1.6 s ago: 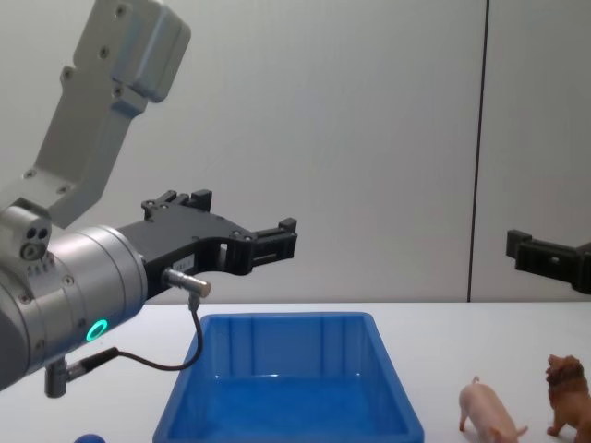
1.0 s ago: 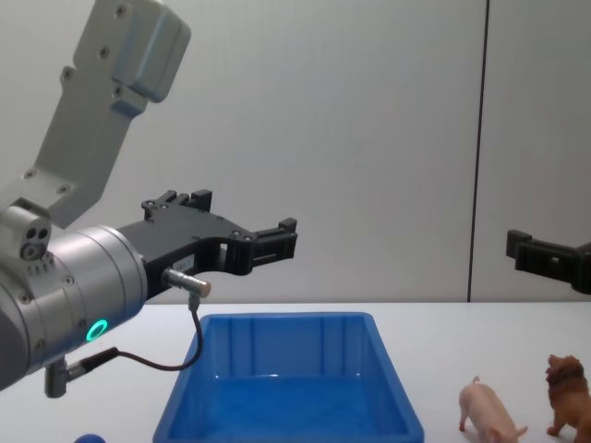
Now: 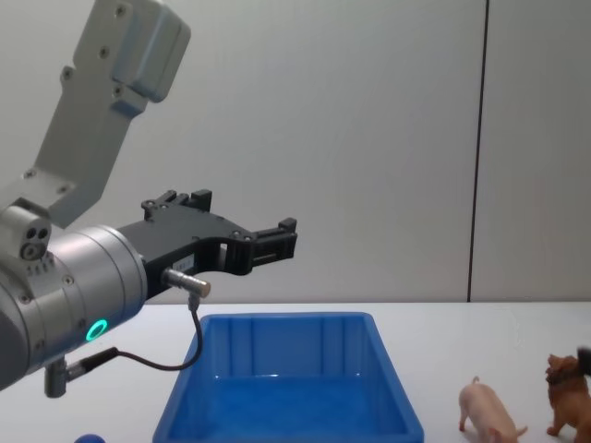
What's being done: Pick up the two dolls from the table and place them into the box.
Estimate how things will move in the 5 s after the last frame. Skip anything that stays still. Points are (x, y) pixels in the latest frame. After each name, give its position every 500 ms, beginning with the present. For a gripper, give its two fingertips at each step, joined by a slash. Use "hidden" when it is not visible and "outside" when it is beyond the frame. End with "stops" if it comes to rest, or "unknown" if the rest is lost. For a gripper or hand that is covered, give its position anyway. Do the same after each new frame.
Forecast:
brown toy lion: (574, 403) (574, 403) (574, 403) (570, 387) (560, 348) (504, 266) (393, 271) (280, 400) (237, 423) stops
right gripper: (584, 360)/(589, 337) (578, 390)/(589, 369) (572, 420)/(589, 401) (566, 420)/(589, 403) (560, 377)/(589, 362) (505, 294)/(548, 285) (398, 288)/(434, 277) (321, 295)/(365, 278) (327, 303)/(391, 280) (404, 327)/(469, 302) (456, 377)/(524, 353)

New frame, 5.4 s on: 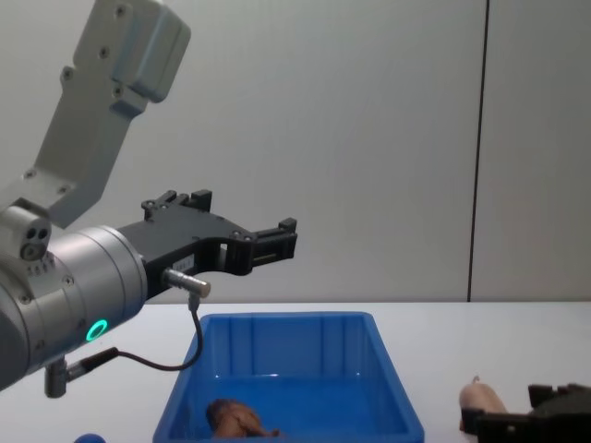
pink toy pig: (489, 413) (489, 413) (483, 387) (443, 370) (381, 360) (286, 402) (291, 408) stops
left gripper: (203, 200)/(289, 234) (203, 200)/(289, 234) (203, 200)/(289, 234) (203, 200)/(289, 234) (203, 200)/(289, 234) (203, 200)/(289, 234) (203, 200)/(289, 234) (195, 204)/(281, 239) (142, 233)/(230, 269) (77, 296)/(166, 332) outside
right gripper: (469, 421)/(537, 397) (471, 437)/(521, 423) (476, 410)/(518, 398) (440, 363)/(479, 352) (376, 303)/(414, 291) (331, 285)/(382, 269) (387, 295)/(447, 274) (442, 307)/(505, 282) (474, 314)/(537, 288) (483, 317)/(546, 289) (485, 318)/(549, 290)

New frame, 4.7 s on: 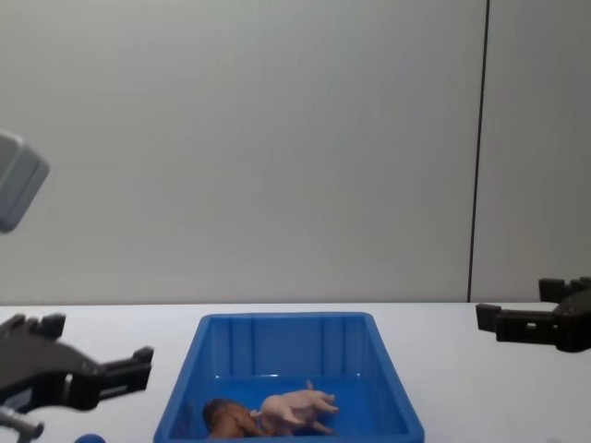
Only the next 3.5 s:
pink toy pig: (294, 410) (294, 410) (294, 410) (294, 410) (294, 410) (294, 410) (297, 411) (311, 413)
blue toy duck: (90, 441) (90, 441) (90, 441) (90, 433) (94, 390) (152, 346) (237, 347) (266, 393)
left gripper: (54, 326)/(144, 363) outside outside outside (70, 371)/(116, 384) (124, 336)/(174, 356) (206, 284)/(265, 319) (218, 259)/(290, 301)

